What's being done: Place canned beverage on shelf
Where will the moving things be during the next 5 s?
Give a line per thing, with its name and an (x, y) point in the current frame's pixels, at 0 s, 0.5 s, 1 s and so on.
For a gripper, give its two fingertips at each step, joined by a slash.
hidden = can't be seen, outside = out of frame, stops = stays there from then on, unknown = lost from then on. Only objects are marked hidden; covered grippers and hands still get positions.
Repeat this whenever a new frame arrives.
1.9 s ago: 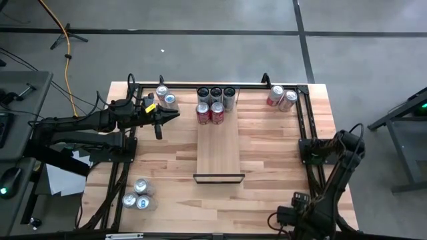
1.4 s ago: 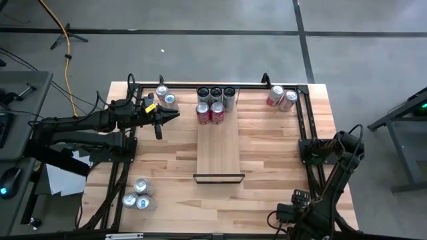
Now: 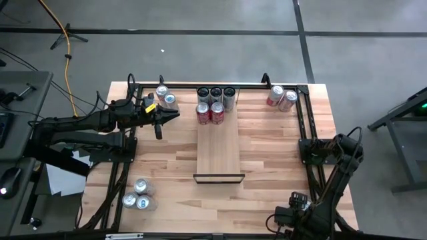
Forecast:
robot's right gripper: (288, 229)/(291, 209) (289, 231)/(291, 211) (286, 226)/(287, 212) (280, 208)/(277, 194) (285, 173)/(281, 160) (267, 149)/(262, 138) (265, 141)/(261, 130) (262, 142)/(259, 130) (262, 146)/(260, 134) (267, 145)/(266, 132) (267, 146)/(265, 133)

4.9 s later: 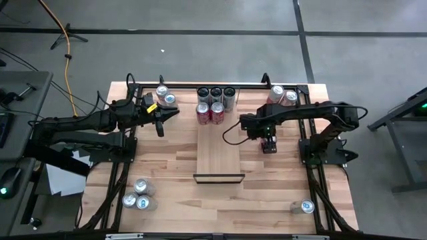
robot's right gripper: (267, 146)/(265, 133) (262, 145)/(261, 130) (256, 138)/(263, 125) (272, 132)/(287, 126) (265, 135)/(281, 135) (260, 137)/(276, 137) (260, 140)/(275, 138) (262, 141)/(273, 136) (266, 143)/(265, 131) (263, 143)/(263, 130) (261, 143)/(262, 130)

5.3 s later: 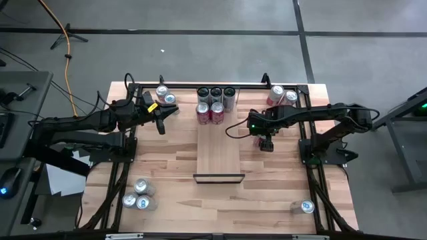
red soda can: (261, 139) (261, 139) (264, 141) (261, 139) (251, 127) (232, 124) (232, 126) stops
robot's right gripper: (261, 144)/(262, 128) (261, 144)/(263, 128) (263, 147)/(266, 132) (261, 146)/(264, 132) (252, 132)/(254, 120) (234, 132)/(236, 120) (230, 135)/(232, 123) (230, 136)/(232, 122) (236, 133)/(236, 118) (251, 130)/(255, 116) (242, 148)/(250, 145)

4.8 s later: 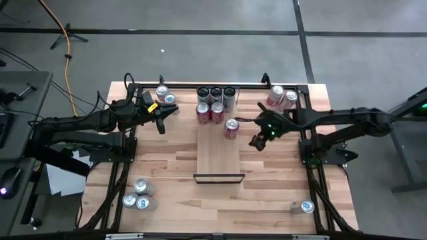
red soda can: (232, 129) (232, 129) (232, 129) (231, 129) (231, 128) (231, 122) (231, 117) stops
robot's left gripper: (176, 105)/(176, 106) (176, 104)/(176, 104) (175, 103)/(175, 103) (175, 103)/(175, 103) (175, 103)/(175, 103) (175, 103)/(175, 103) (175, 103)/(175, 103) (175, 103)/(175, 103) (175, 103)/(175, 103) (177, 106)/(177, 106) (178, 115)/(178, 115)
robot's right gripper: (249, 144)/(257, 136) (237, 142)/(243, 142) (239, 138)/(239, 138) (232, 139)/(232, 139) (230, 137)/(230, 137) (230, 129)/(230, 129) (231, 125)/(231, 125) (232, 122)/(232, 122) (232, 120)/(232, 120) (230, 128)/(230, 128) (238, 110)/(238, 110)

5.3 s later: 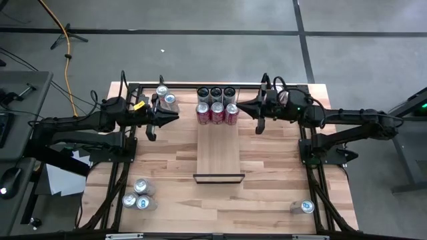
robot's left gripper: (178, 114)/(178, 114) (178, 114)/(178, 114) (175, 93)/(177, 98) (166, 84)/(177, 91) (167, 90)/(173, 101) (168, 92)/(173, 104) (169, 94)/(173, 104) (168, 93)/(172, 103) (170, 94)/(171, 105) (171, 96)/(172, 107) (171, 99)/(172, 110)
robot's right gripper: (237, 105)/(237, 105) (236, 106)/(236, 106) (237, 104)/(237, 104) (237, 104)/(237, 104) (237, 106)/(237, 106) (231, 111)/(231, 111) stops

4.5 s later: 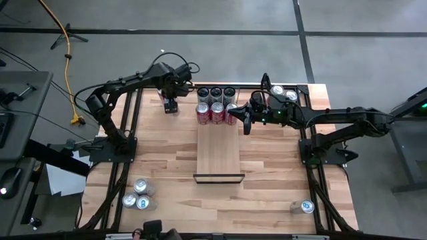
silver can with blue tab: (173, 105) (173, 107) (173, 109) hidden hidden (170, 112) (182, 132) (189, 131) (197, 129) (201, 129) (201, 129)
robot's left gripper: (170, 96)/(172, 107) (171, 99)/(172, 110) (171, 97)/(173, 108) (168, 103)/(169, 112) (170, 104)/(171, 111) (162, 107)/(166, 114) (176, 124)/(178, 132) (192, 121)/(191, 129) (197, 118)/(196, 126) stops

